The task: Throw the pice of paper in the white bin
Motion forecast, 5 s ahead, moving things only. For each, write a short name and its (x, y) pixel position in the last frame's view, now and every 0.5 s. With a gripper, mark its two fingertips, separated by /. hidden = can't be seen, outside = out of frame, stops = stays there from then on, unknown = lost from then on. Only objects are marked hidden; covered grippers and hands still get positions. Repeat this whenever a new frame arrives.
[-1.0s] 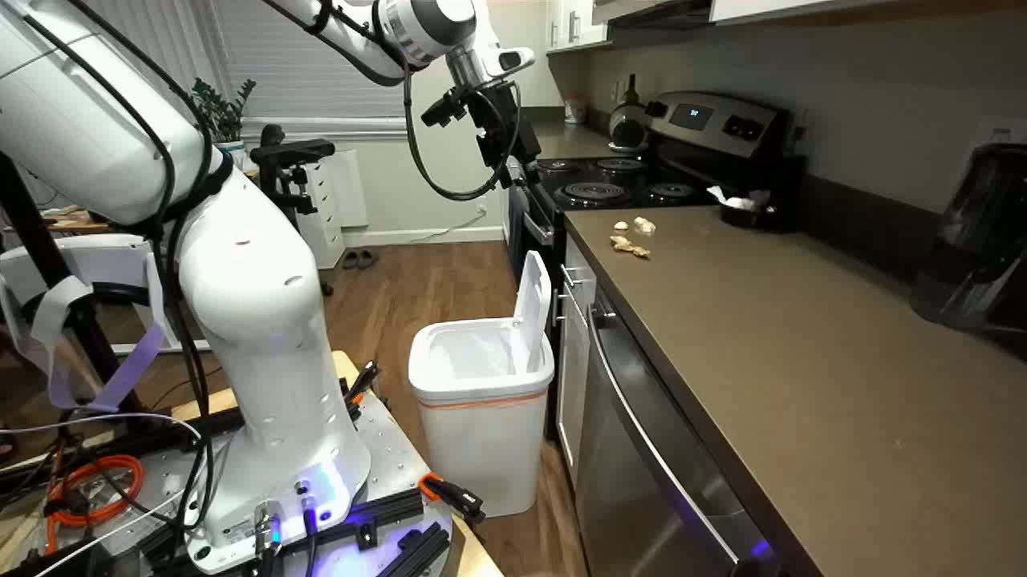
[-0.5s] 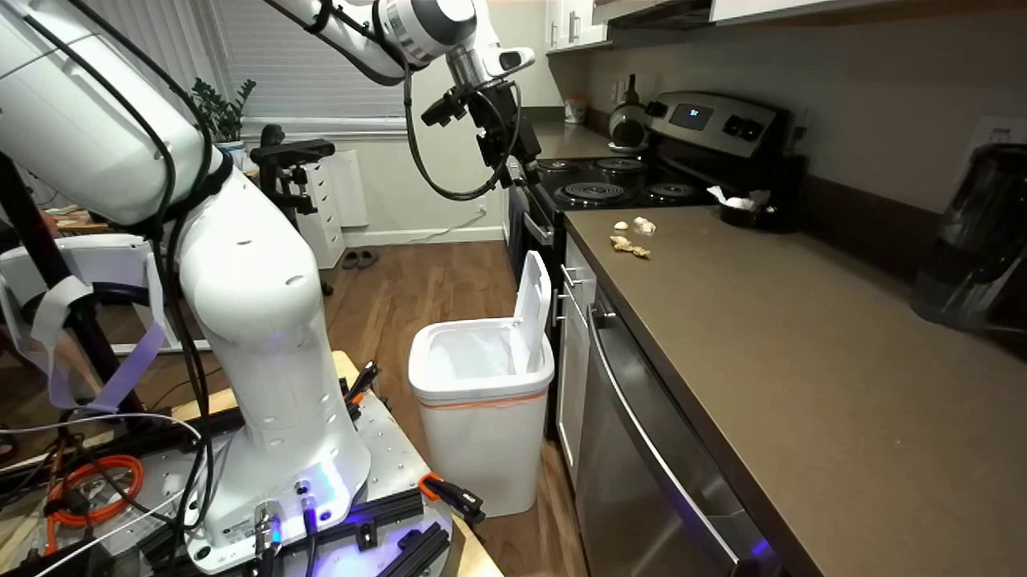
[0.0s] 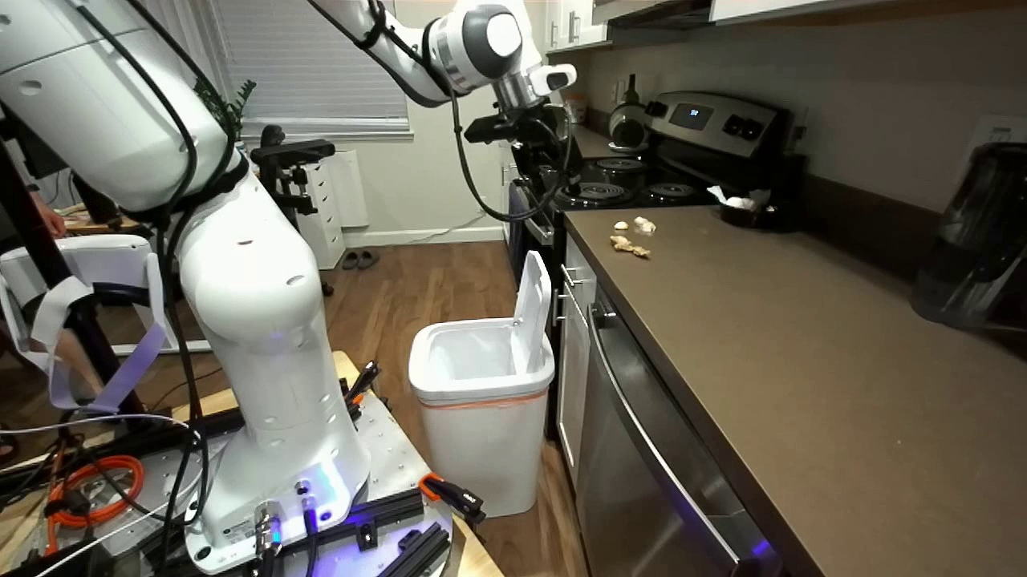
crumpled tan paper: (629, 247) (629, 247) (629, 247) (629, 247) (629, 247) (629, 247) (629, 247) (613, 218) (573, 179) (518, 185) (480, 215)
gripper: (574, 196)/(543, 195) (601, 207)/(564, 203) (613, 193)/(573, 189) (622, 194)/(581, 192) (629, 213)/(589, 218) (635, 238)/(597, 241) (635, 250)/(611, 252) (619, 229)/(609, 229) (572, 184)/(564, 184) (512, 187)/(504, 187) (473, 217)/(465, 217)

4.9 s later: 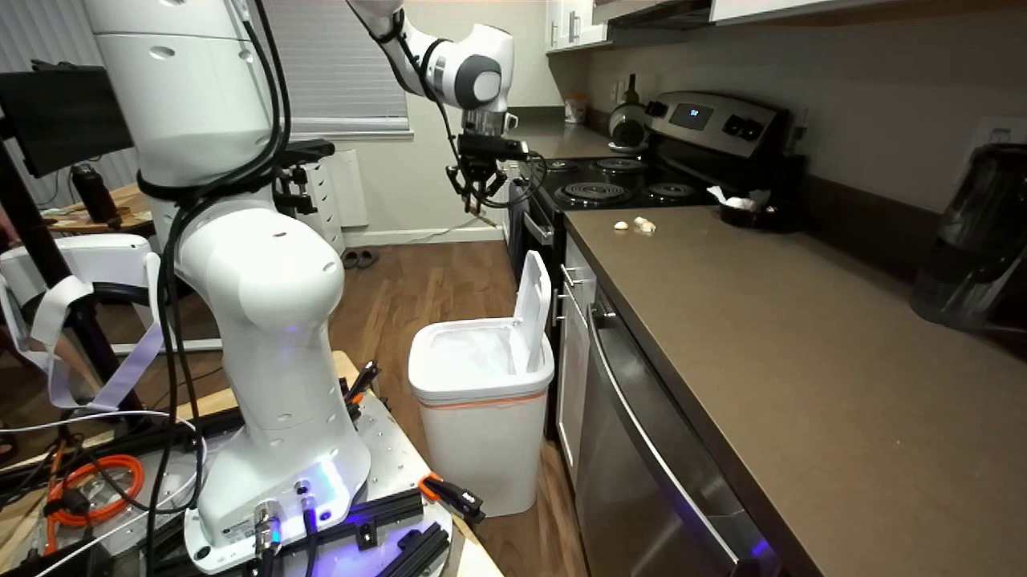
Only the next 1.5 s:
gripper: (477, 212)/(468, 211) (455, 241)/(440, 240) (470, 232)/(438, 229) (478, 224)/(441, 221)

